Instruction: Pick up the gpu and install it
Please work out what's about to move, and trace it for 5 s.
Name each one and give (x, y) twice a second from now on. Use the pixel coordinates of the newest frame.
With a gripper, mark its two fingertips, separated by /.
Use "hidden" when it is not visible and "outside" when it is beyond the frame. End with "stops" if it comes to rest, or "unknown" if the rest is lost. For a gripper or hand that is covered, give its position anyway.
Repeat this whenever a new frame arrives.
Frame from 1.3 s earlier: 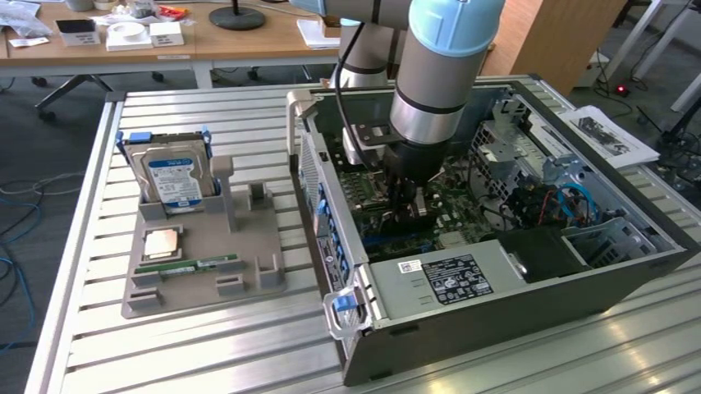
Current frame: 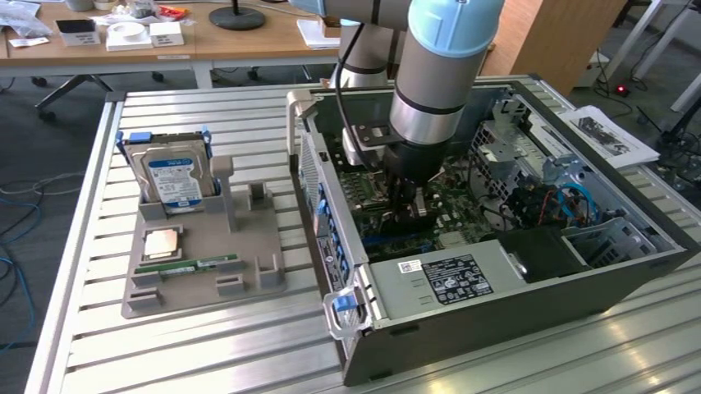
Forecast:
black two-finger gripper: (400, 219)/(399, 213) (399, 219)/(398, 213) (399, 219)/(398, 213) (399, 219)/(398, 214) (399, 219)/(398, 214) (399, 220)/(398, 214) (399, 221)/(397, 213) (400, 226)/(395, 208) (401, 230)/(393, 203) (403, 228)/(393, 198) (404, 222)/(394, 192)

